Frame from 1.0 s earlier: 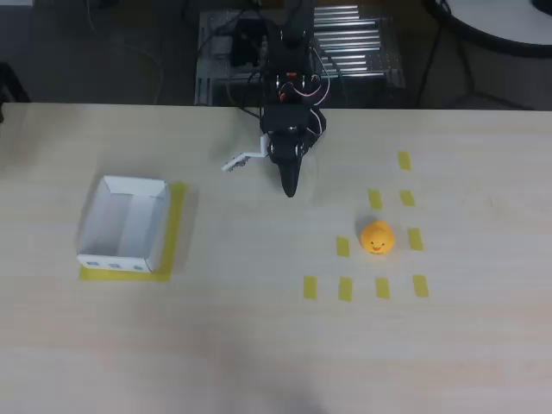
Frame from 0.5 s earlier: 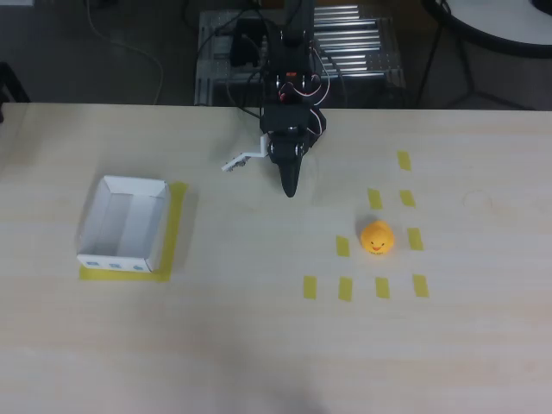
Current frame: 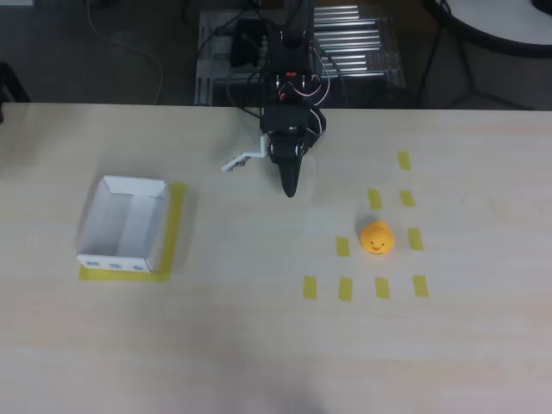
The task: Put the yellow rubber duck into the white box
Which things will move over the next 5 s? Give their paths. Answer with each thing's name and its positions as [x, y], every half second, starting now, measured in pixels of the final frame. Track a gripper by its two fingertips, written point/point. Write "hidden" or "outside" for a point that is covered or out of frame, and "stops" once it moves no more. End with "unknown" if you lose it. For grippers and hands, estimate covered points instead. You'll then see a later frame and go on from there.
gripper: [292, 197]/[292, 197] [292, 197]/[292, 197] [292, 197]/[292, 197] [292, 197]/[292, 197] [291, 197]/[291, 197] [288, 197]/[288, 197] [297, 180]/[297, 180] [324, 182]/[340, 192] [346, 203]/[389, 230] [355, 222]/[394, 248] [363, 227]/[376, 235]

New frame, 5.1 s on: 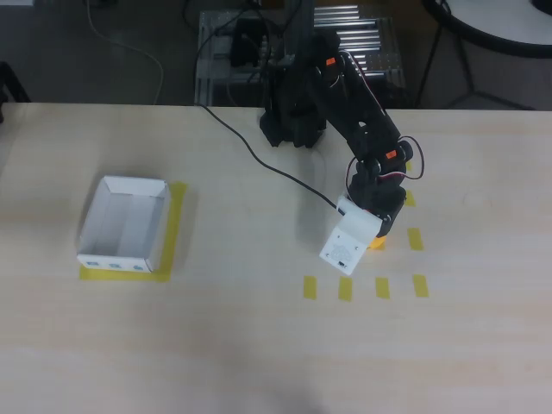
yellow rubber duck: [372, 234] [338, 221] [181, 184] [120, 194] [123, 214] [126, 231] [125, 235] stops
gripper: [365, 228]/[374, 234] [347, 224]/[353, 229] [161, 162]/[158, 164] [104, 199]/[99, 203] [125, 220]/[122, 224] [126, 222]/[120, 233] [135, 212]/[132, 216] [269, 149]/[269, 149] [298, 213]/[298, 213] [294, 210]/[294, 210] [292, 210]/[292, 210]

